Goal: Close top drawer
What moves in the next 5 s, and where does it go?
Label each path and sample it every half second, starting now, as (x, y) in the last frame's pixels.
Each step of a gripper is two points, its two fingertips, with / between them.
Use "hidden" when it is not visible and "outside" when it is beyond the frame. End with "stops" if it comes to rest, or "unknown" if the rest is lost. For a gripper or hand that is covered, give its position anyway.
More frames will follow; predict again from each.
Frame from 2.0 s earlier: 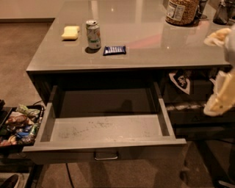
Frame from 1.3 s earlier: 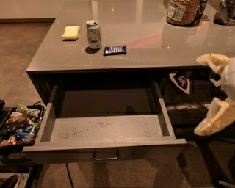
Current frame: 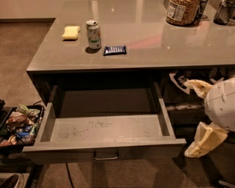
robot gripper with yellow fingers: (185, 84)/(187, 154) (183, 99)/(181, 166) (181, 113)/(175, 178) (179, 124)/(171, 187) (178, 131)/(170, 187) (175, 142)/(167, 187) (169, 151)/(162, 187) (166, 160)/(161, 186) (162, 169)/(160, 183) (158, 173)/(157, 179) (152, 166)/(151, 171)

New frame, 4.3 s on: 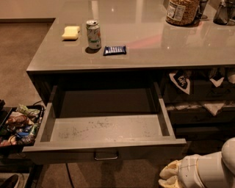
grey drawer with metal handle: (105, 121) (105, 121) (105, 121) (105, 121) (105, 121) (105, 121) (105, 120) (105, 115) (105, 111) (105, 107) (105, 106)
robot gripper with yellow fingers: (160, 175)/(159, 181) (154, 168)/(153, 174) (148, 161)/(148, 166) (144, 157)/(143, 161) (142, 159)/(141, 163) (141, 159)/(139, 162) (138, 155)/(137, 159) (137, 148)/(136, 151) (135, 142)/(134, 145) (133, 136)/(132, 140) (132, 134)/(131, 138)

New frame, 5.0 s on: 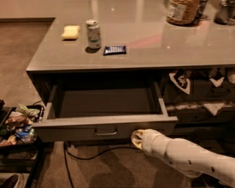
grey drawer with metal handle: (105, 106) (105, 101) (105, 97) (105, 93) (105, 90) (105, 89) (105, 88) (106, 87) (105, 86) stops
robot gripper with yellow fingers: (132, 134)/(131, 138) (132, 128)/(131, 131) (133, 120)/(132, 124) (134, 113)/(133, 116) (134, 107)/(134, 110) (134, 106)/(133, 108) (134, 105)/(133, 108) (134, 103)/(134, 106) (134, 102)/(134, 105) stops

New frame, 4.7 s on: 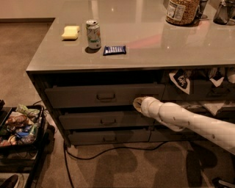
robot gripper with yellow fingers: (134, 101)/(134, 104) (134, 101)/(134, 104) (134, 101)/(134, 104) (134, 101)/(133, 104) (133, 102)/(133, 105) (137, 105)/(136, 108) (140, 109)/(139, 112) (145, 114)/(144, 117) (154, 121)/(153, 124) (159, 125)/(158, 128) (159, 124)/(158, 127)

